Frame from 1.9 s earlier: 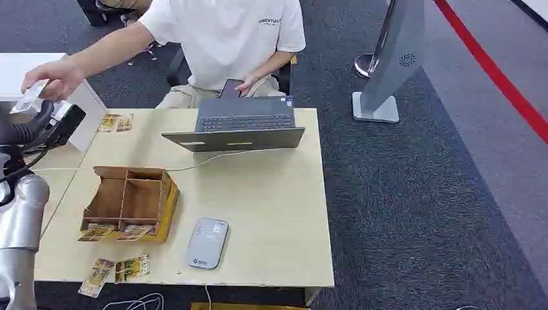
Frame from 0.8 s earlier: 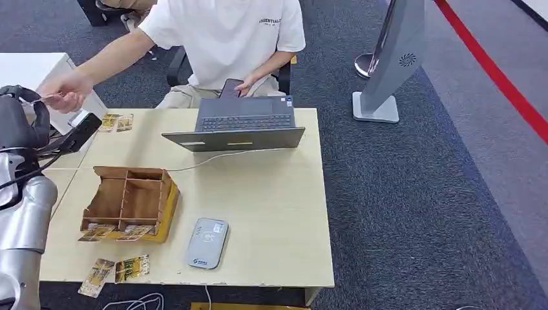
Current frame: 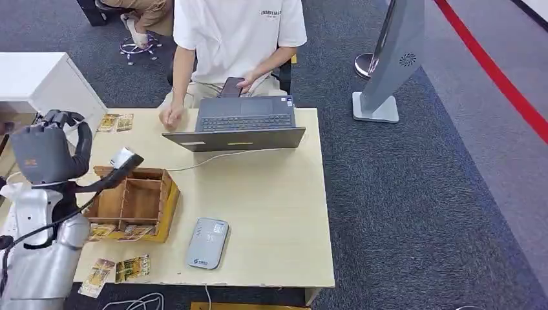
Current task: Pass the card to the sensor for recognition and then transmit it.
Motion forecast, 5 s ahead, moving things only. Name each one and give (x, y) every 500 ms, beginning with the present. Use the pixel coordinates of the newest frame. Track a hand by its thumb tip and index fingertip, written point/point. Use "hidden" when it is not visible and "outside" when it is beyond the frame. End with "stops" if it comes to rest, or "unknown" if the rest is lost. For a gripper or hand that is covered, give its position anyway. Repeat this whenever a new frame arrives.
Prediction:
white card: (78, 125) (159, 176) (183, 209) (198, 230) (188, 218) (141, 152) (93, 86) (108, 79) (161, 126) (172, 136) (176, 134)
robot hand: (83, 126)/(79, 118) (159, 178)/(156, 170) (181, 213)/(178, 204) (193, 234)/(192, 226) (184, 223)/(181, 212) (137, 161)/(125, 137) (89, 99)/(70, 61) (71, 72)/(38, 16) (108, 147)/(73, 96) (140, 235)/(117, 193) (137, 272)/(126, 228)
human hand on the left: (171, 122)/(166, 126) (172, 122)/(167, 126) (172, 122)/(167, 126) (172, 122)/(167, 126) (164, 117)/(159, 121) (125, 89)/(121, 95) (86, 61)/(82, 69) (107, 76)/(101, 82) (160, 120)/(152, 123) (166, 127)/(161, 132) (167, 127)/(163, 132)

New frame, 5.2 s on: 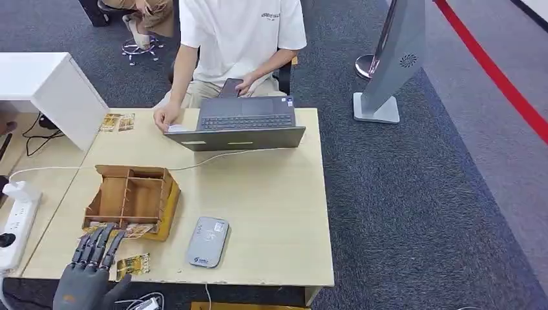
yellow printed card: (137, 230) (137, 230) (137, 230) (138, 228) (140, 224) (144, 211) (155, 168) (114, 84) (107, 87) (115, 98) (142, 126)
robot hand: (128, 277)/(122, 232) (118, 253)/(110, 209) (130, 237)/(122, 191) (138, 232)/(131, 194) (137, 228)/(133, 206) (138, 217)/(136, 208) (146, 175)/(145, 166) (109, 89)/(106, 78) (104, 91)/(100, 79) (106, 107)/(101, 86) (113, 142)/(103, 91)
human hand on the left: (167, 127)/(164, 132) (166, 125)/(163, 130) (163, 122)/(160, 128) outside outside outside outside outside (121, 29)/(108, 23) (117, 93)/(118, 101) (145, 113)/(135, 122)

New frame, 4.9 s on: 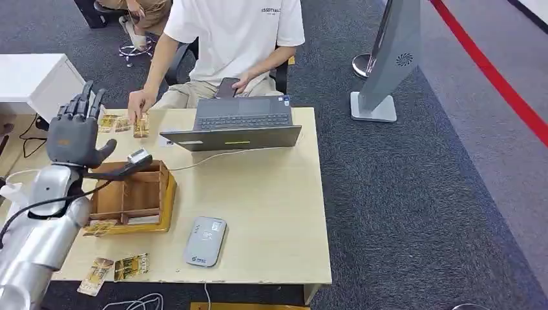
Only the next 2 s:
yellow printed card: (141, 125) (146, 131) (150, 132) stops
human hand on the left: (143, 112)/(133, 122) (152, 117)/(142, 122) (172, 128)/(162, 137) (177, 130)/(167, 140) (177, 129)/(169, 139)

